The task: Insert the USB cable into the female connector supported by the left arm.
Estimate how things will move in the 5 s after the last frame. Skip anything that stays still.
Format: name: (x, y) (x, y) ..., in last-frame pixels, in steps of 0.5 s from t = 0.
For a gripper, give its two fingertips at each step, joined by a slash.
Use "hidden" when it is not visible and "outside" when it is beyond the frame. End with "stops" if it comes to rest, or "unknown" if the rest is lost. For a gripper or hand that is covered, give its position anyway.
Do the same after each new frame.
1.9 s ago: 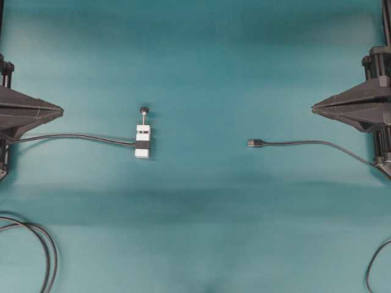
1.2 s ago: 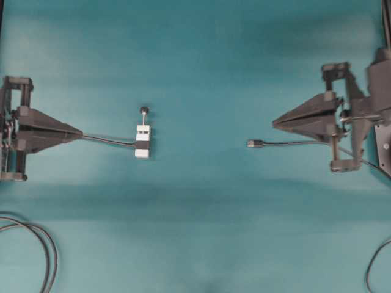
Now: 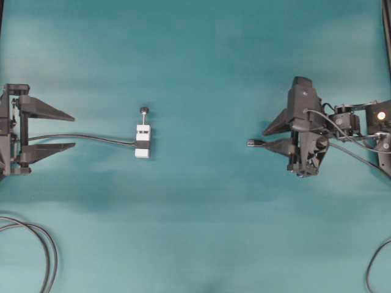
black USB cable plug: (255, 143) (255, 143) (255, 143) (255, 143) (255, 143) (253, 145) (244, 146) (225, 143) (201, 142) (183, 143) (169, 146)
robot's left gripper: (75, 115)/(75, 148) (84, 116)/(85, 149) (103, 118)/(103, 149) (108, 119)/(108, 150) (107, 121)/(107, 152) (109, 121)/(109, 152) (109, 121)/(109, 152) (119, 122)/(119, 153) (126, 126)/(126, 156) (133, 125)/(132, 156) (138, 126)/(138, 156)
robot's right gripper: (262, 148)/(264, 128) (261, 150)/(263, 130) (260, 150)/(262, 131) (258, 152)/(259, 136) (262, 153)/(263, 142) (263, 153)/(263, 143) (248, 151)/(249, 140) (228, 146)/(230, 135) (197, 148)/(199, 137) (181, 147)/(182, 136) (166, 150)/(168, 139)

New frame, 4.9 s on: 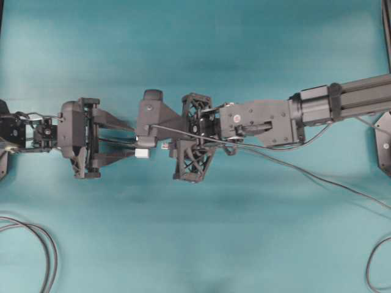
black USB cable plug: (169, 146) (166, 148) (163, 147) (159, 146) stops
robot's left gripper: (137, 126)/(137, 155) (139, 127)/(139, 157) (140, 127)/(140, 156) (140, 127)/(140, 156) (140, 127)/(140, 156) (140, 127)/(140, 156) (142, 127)/(142, 156) (143, 128)/(142, 157) (144, 129)/(143, 158) stops
robot's right gripper: (168, 149)/(169, 138) (164, 151)/(165, 140) (159, 148)/(160, 137) (155, 148)/(156, 137) (155, 148)/(156, 137) (152, 149)/(153, 138) (150, 150)/(151, 139) (146, 148)/(146, 137) stops

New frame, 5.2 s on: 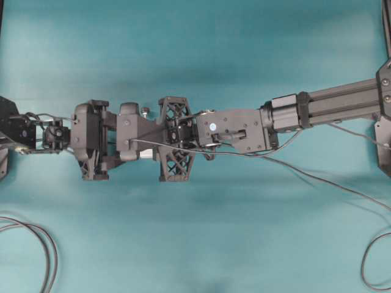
robot's left gripper: (146, 131)/(145, 160) (133, 138)/(131, 168) (105, 133)/(103, 164) (71, 123)/(69, 157) (62, 122)/(59, 157) (60, 120)/(57, 155) (61, 124)/(58, 158) stops
robot's right gripper: (150, 150)/(150, 138) (163, 157)/(163, 128) (210, 157)/(211, 124) (246, 154)/(245, 122) (282, 138)/(282, 106) (324, 132)/(322, 98) (328, 137)/(327, 103) (328, 138)/(328, 106) stops

